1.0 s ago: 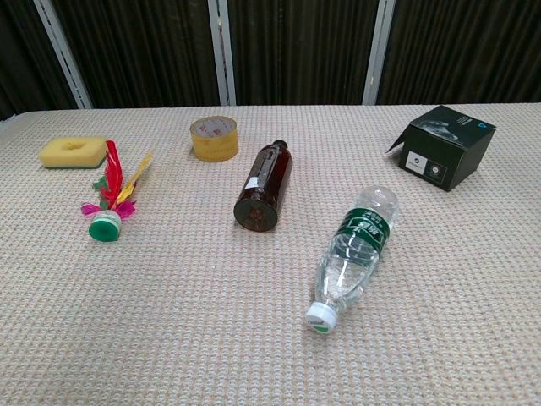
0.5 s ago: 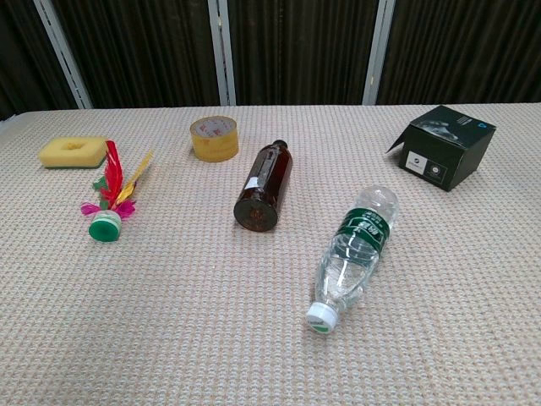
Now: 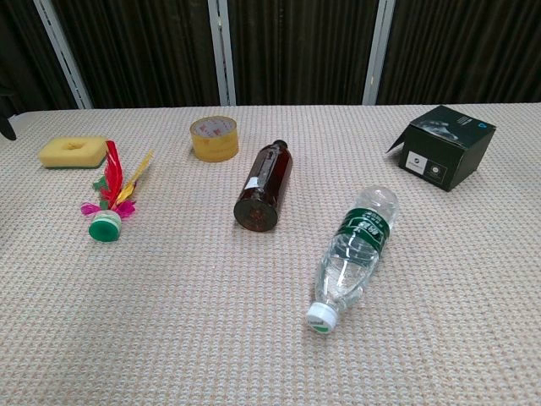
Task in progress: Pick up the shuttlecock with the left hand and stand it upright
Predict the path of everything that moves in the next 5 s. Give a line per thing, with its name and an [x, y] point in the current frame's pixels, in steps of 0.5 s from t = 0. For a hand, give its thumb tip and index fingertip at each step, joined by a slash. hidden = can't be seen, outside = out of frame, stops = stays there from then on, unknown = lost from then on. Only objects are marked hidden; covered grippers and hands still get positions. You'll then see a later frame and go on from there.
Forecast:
colorful feather shuttlecock: [112, 196] [112, 196] [115, 198] [125, 190] [148, 165] [142, 149] [97, 160] [68, 184] [66, 168] [56, 189] [71, 197]
left robot hand: [0, 173]/[14, 139] [49, 175]/[66, 144] [107, 192]/[129, 165] [114, 184]/[122, 171] [127, 163]/[123, 153] [119, 146]/[108, 133] [74, 155]/[62, 141] [41, 179]/[34, 164] [42, 162]/[30, 146] [30, 181]/[19, 167] [50, 180]/[104, 136]

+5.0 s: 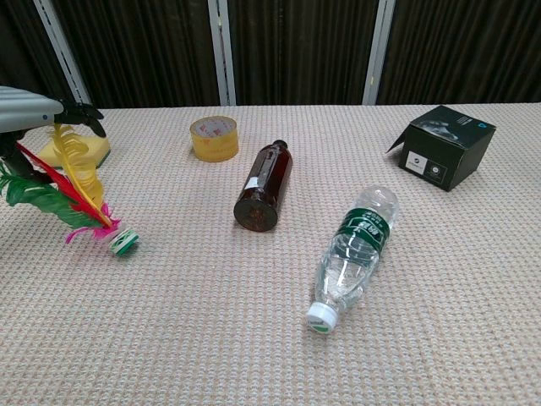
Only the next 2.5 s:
colorful feather shuttlecock: [71, 197] [108, 195] [186, 223] [196, 218] [233, 217] [243, 222]
left robot hand: [50, 180]/[104, 136] [83, 176]/[150, 112] [126, 184]/[193, 101] [170, 169]/[216, 79] [227, 173]/[274, 70] [250, 167]/[295, 51]

